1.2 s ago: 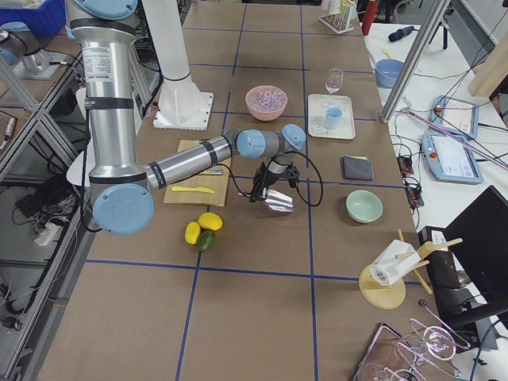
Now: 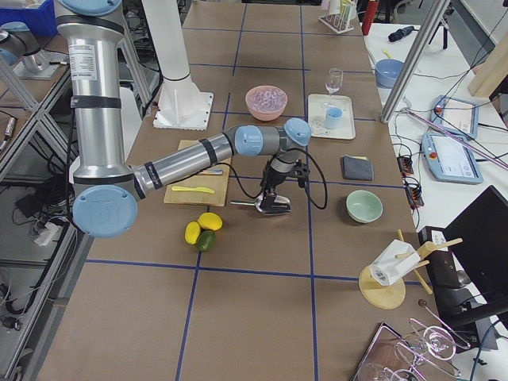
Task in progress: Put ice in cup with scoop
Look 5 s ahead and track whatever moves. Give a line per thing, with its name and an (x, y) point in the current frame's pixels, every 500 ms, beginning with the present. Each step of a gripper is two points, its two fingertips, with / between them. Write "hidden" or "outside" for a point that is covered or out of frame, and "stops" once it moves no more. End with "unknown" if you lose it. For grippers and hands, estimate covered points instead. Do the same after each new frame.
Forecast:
robot's left gripper: outside/(300, 4) outside/(297, 3) outside outside outside outside stops
robot's right gripper: (263, 188)/(263, 207) (284, 204)/(284, 228) (284, 224)/(289, 250) (283, 229)/(289, 257) (281, 238)/(285, 266) (282, 243)/(286, 272) (283, 244)/(286, 273) (286, 243)/(288, 272) stops

